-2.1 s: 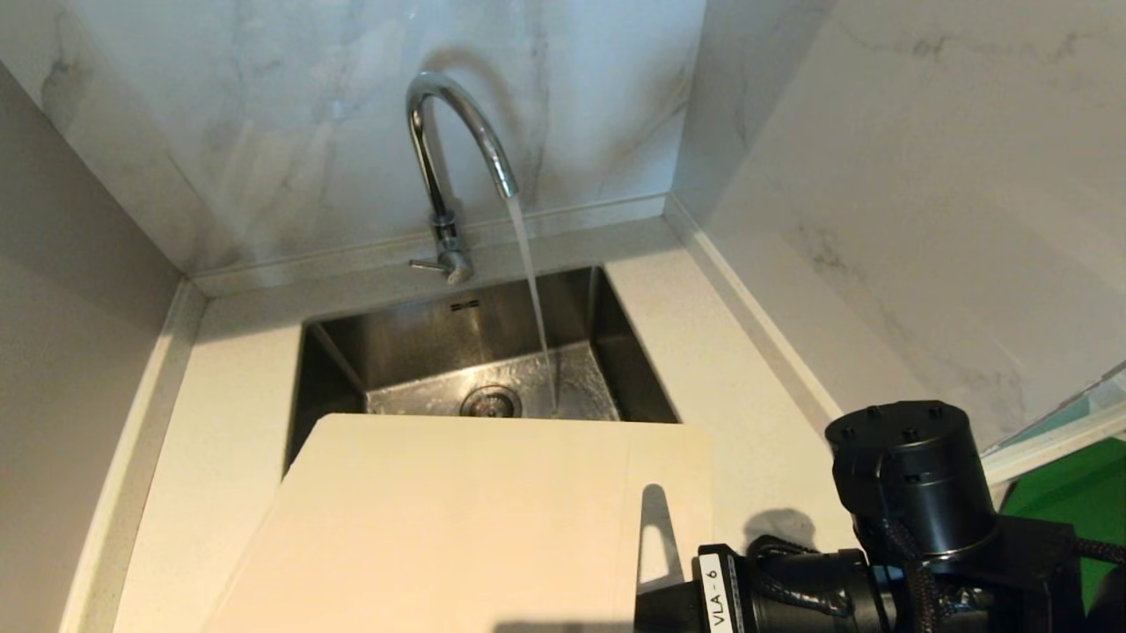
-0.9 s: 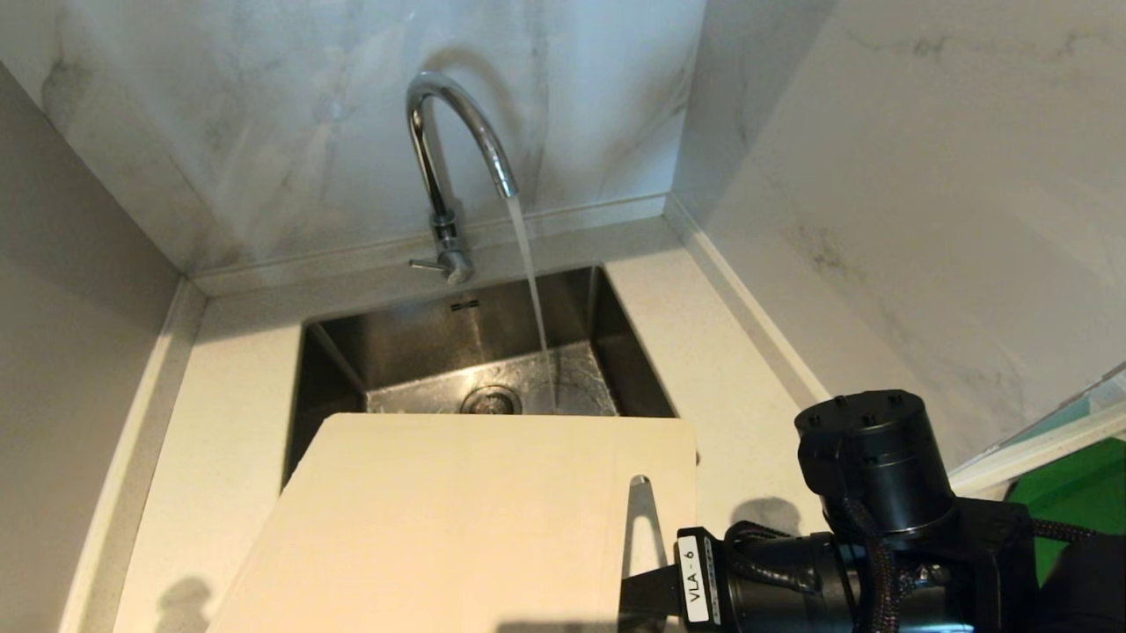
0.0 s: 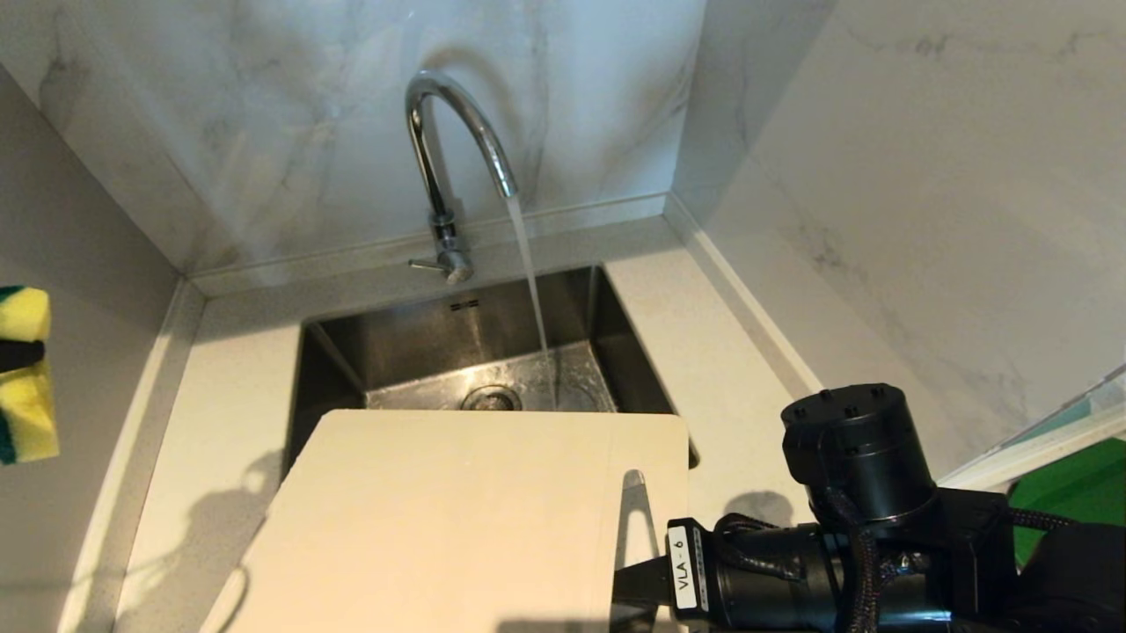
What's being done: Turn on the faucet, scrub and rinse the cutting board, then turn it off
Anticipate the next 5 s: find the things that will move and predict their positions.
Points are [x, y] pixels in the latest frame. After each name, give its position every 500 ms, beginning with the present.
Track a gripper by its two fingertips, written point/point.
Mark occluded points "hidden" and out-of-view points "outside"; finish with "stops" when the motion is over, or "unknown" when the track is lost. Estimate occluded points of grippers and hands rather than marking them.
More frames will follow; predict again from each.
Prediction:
green and yellow sponge: [12, 375] [207, 394] [306, 411] [398, 427] [430, 442] [410, 456] [363, 423] [315, 385] [267, 348] [353, 380] [450, 410]
robot's left gripper: [23, 357]/[25, 358] [226, 382]/[227, 383] [387, 382]/[389, 383] [448, 406]/[450, 407] [452, 437]/[453, 438] [410, 452]/[412, 453] [346, 443]/[347, 443] [290, 426]/[292, 426] [271, 344]/[272, 344] [338, 357]/[339, 357] [471, 398]/[473, 398]
robot's right gripper: [602, 589]/[595, 586] [598, 583]/[592, 580] [597, 581]/[591, 578] [598, 579]/[592, 576] [595, 571]/[589, 567] [594, 566]/[588, 563] [594, 564]/[589, 561] [597, 569]/[592, 566] [599, 571]/[593, 568] [598, 571]/[592, 567] [602, 579]/[596, 575]

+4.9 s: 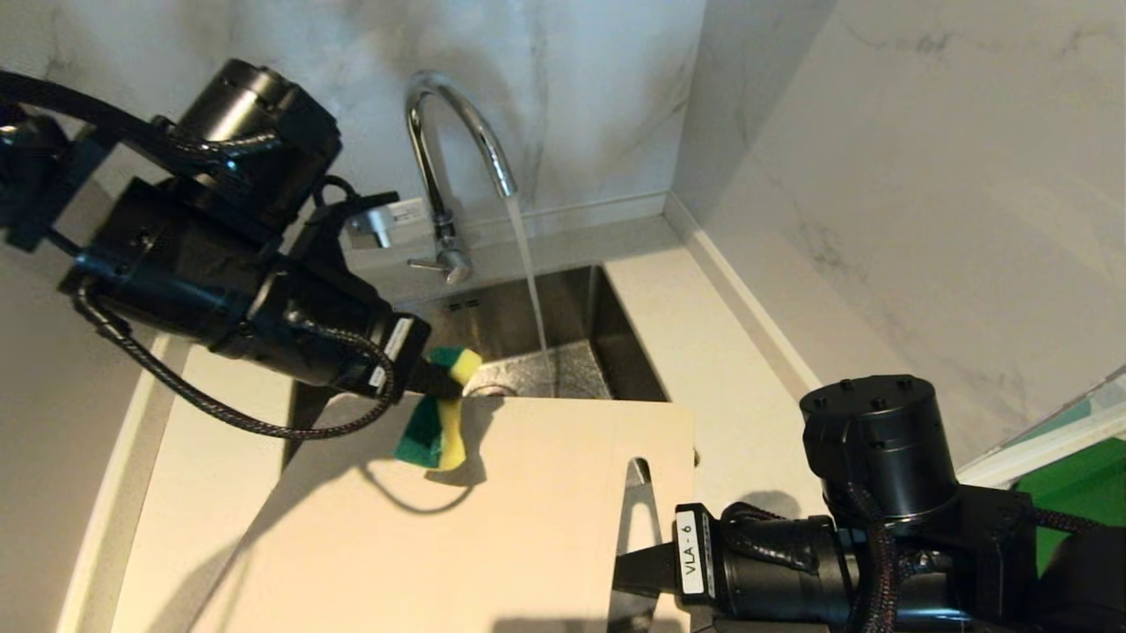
green and yellow sponge: [438, 408] [478, 416] [438, 411] [368, 425] [320, 369] [279, 297] [337, 364] [397, 495] [388, 531] [299, 539] [240, 525]
robot's left gripper: [448, 397]/[450, 397] [485, 410]/[487, 411] [433, 407]/[434, 407] [359, 427]/[360, 428] [319, 420]/[320, 420] [283, 294]/[285, 294] [349, 362]/[351, 362] [428, 491]/[430, 492] [389, 517]/[390, 518] [297, 526]/[298, 527] [242, 524]/[244, 524]

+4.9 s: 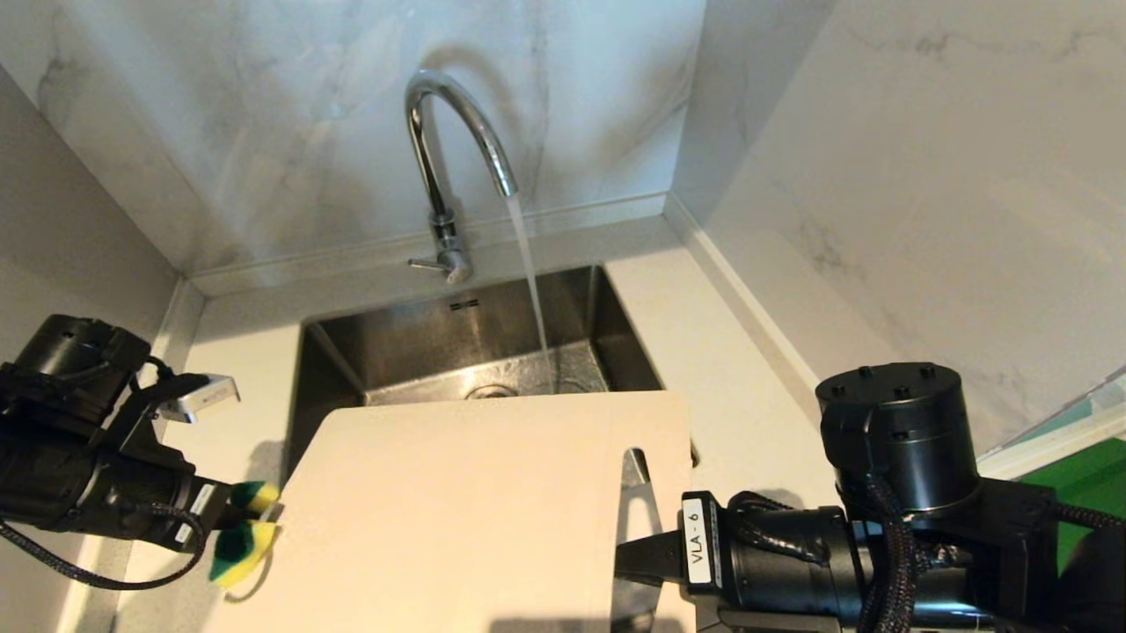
green and yellow sponge: [245, 533] [214, 471] [253, 502] [309, 555] [369, 587] [391, 608] [369, 617] [300, 628] [224, 631] [173, 619] [143, 578]
robot's left gripper: [247, 524]/[248, 524] [224, 476]/[225, 476] [202, 388]/[203, 388] [324, 528]/[326, 528] [397, 590]/[399, 591] [396, 603]/[398, 604] [379, 625]/[381, 626] [304, 619]/[306, 620] outside [175, 631]/[176, 631] [137, 619]/[138, 620]
robot's right gripper: [600, 562]/[595, 559] [601, 564]/[595, 560] [604, 568]/[598, 565] [599, 555]/[594, 551] [601, 560]/[596, 556] [604, 568]/[599, 564] [607, 580]/[601, 575] stops

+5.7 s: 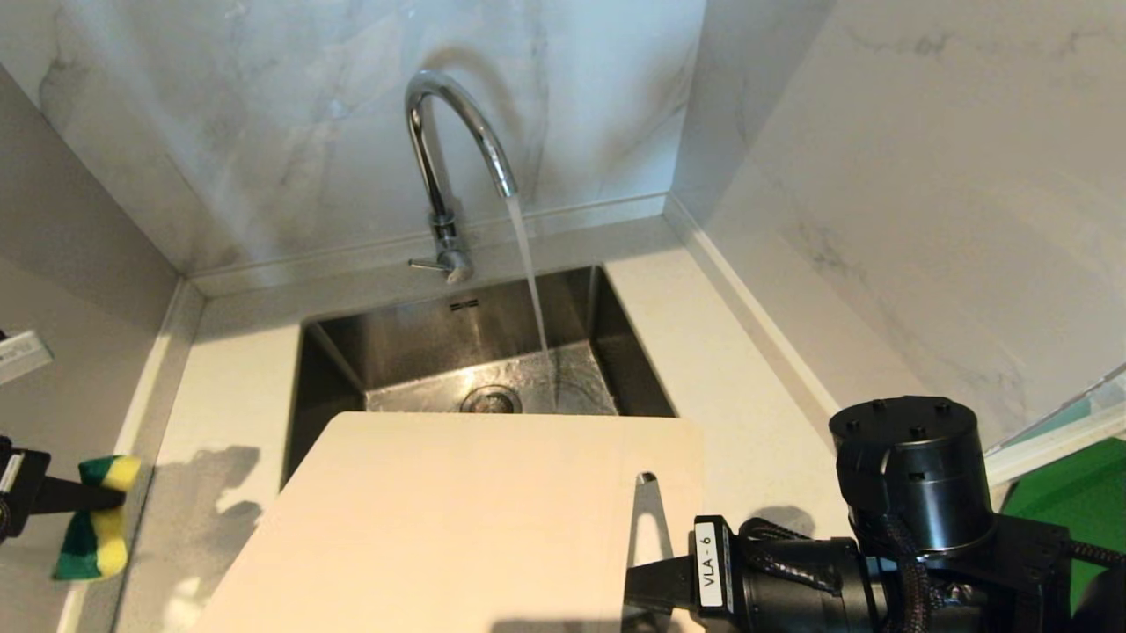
cream cutting board: [477, 580] [505, 612] [526, 631] [545, 576] [563, 519] [565, 521] [567, 522] [574, 520] stops
green and yellow sponge: [99, 517] [118, 470] [150, 455] [179, 464] [209, 473] [316, 472] [430, 476] [519, 521] [468, 552] [389, 541] [335, 506]
robot's left gripper: [110, 505]/[112, 506] [133, 456]/[135, 456] [165, 445]/[166, 444] [188, 450]/[189, 450] [224, 462]/[226, 462] [298, 445]/[299, 445] [449, 470]/[450, 470] [557, 508]/[560, 509] [489, 555]/[491, 555] [386, 531]/[388, 531] [339, 491]/[340, 491]
robot's right gripper: [611, 586]/[605, 582] [635, 619]/[629, 615] outside [695, 591]/[688, 587] [684, 530]/[678, 526] [686, 536]/[679, 532] [686, 537]/[680, 532] [690, 534]/[684, 529] [697, 527]/[691, 523] stops

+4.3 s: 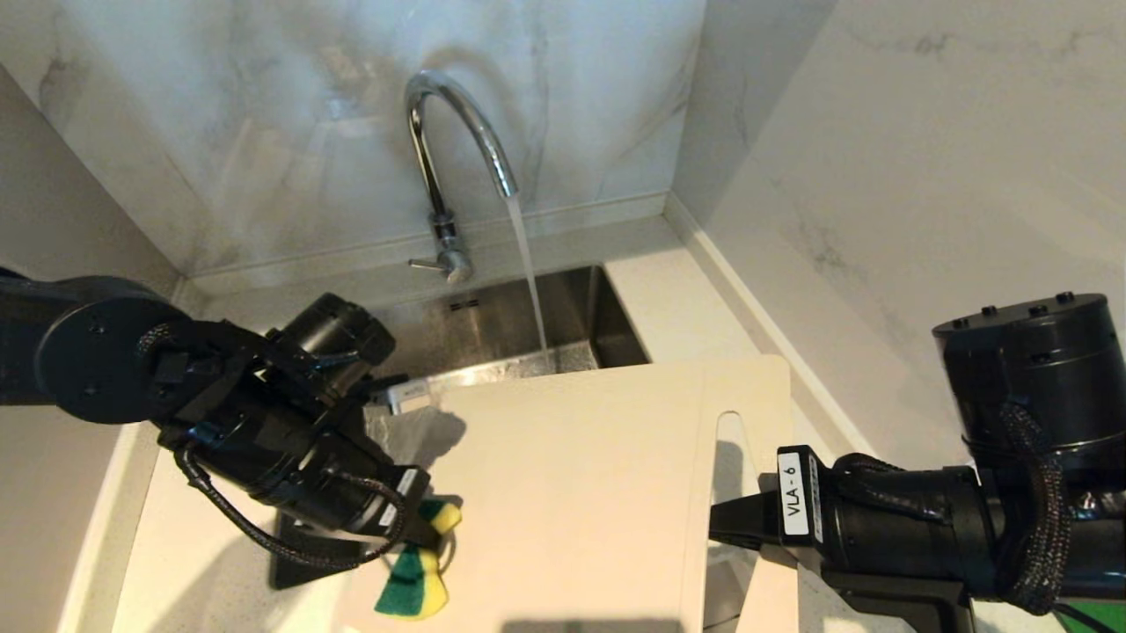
cream cutting board: [582, 517] [578, 515] [576, 517] [577, 517] [576, 511] [574, 503] stops
green and yellow sponge: [417, 557] [357, 522] [315, 488] [273, 462] [232, 491] [193, 533] [153, 575] [169, 570] [187, 561] stops
robot's left gripper: [426, 547]/[427, 547] [360, 512]/[361, 512] [318, 476]/[319, 476] [288, 445]/[290, 444] [230, 459]/[231, 459] [165, 494]/[167, 495] [155, 558]/[157, 558] [184, 554]/[186, 554] [195, 549]/[197, 549] stops

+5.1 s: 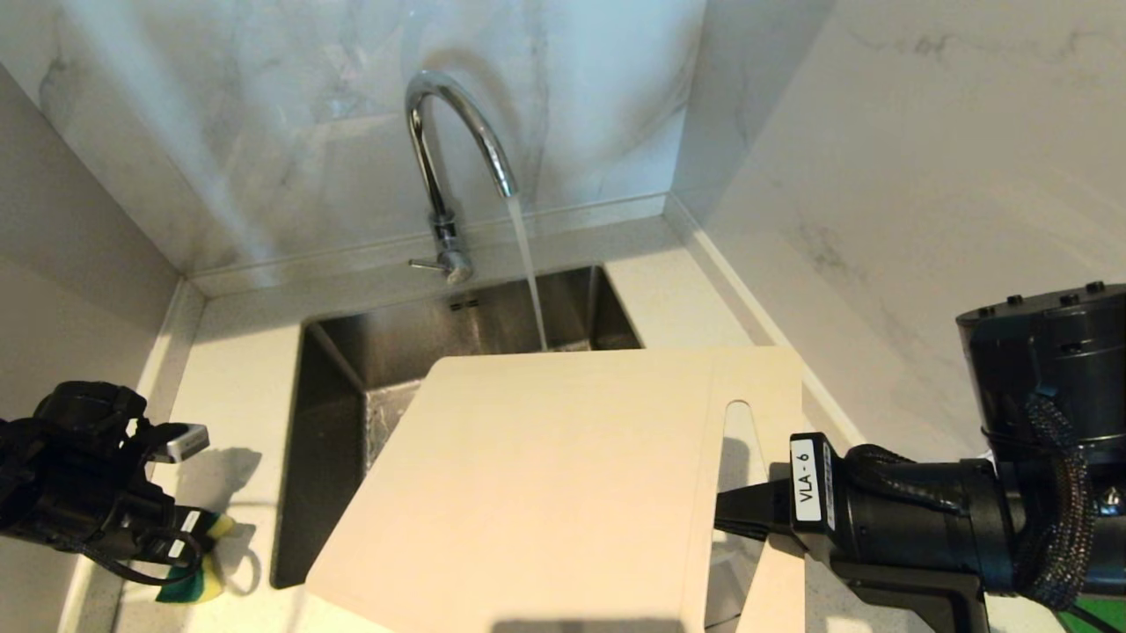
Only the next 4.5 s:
cream cutting board: [577, 499] [579, 498] [581, 498] [582, 498] [585, 499] [587, 501] [592, 509] [597, 518] [614, 522] [614, 520]
robot's left gripper: [204, 550]/[205, 550] [194, 552]/[214, 554] [157, 534]/[218, 538] [118, 522]/[190, 528] [109, 587]/[113, 587] outside outside outside outside outside
robot's right gripper: [702, 513]/[696, 508] [704, 513]/[698, 508] [708, 514]/[702, 509] [710, 516]/[704, 510] [711, 517]/[706, 511] [716, 521]/[711, 516] [728, 539]/[723, 534] [736, 548]/[730, 543] [742, 550]/[737, 544] [746, 551]/[741, 545]

